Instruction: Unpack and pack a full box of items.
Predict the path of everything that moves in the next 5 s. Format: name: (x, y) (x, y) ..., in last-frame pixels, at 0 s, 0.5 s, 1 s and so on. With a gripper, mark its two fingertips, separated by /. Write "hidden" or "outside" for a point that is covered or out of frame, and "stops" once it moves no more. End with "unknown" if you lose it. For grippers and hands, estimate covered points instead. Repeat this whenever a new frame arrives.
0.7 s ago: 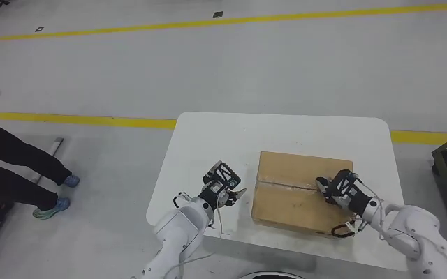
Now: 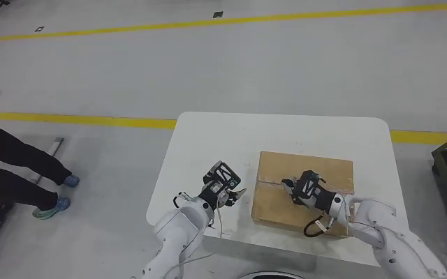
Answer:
left gripper: (219, 163)/(247, 188) (219, 163)/(247, 188) (219, 163)/(247, 188) (219, 163)/(247, 188) (219, 163)/(247, 188) (219, 163)/(247, 188) (219, 163)/(247, 188) (205, 155)/(238, 176) (185, 145)/(226, 158) stops
right gripper: (281, 182)/(284, 179) (313, 183)/(315, 180) (344, 184)/(347, 182) (375, 186)/(379, 183) (343, 192)/(346, 189) (342, 195)/(345, 192) (387, 189)/(391, 185) (412, 181)/(417, 175) (402, 175)/(420, 171) (389, 173)/(431, 171) (386, 175)/(435, 173)

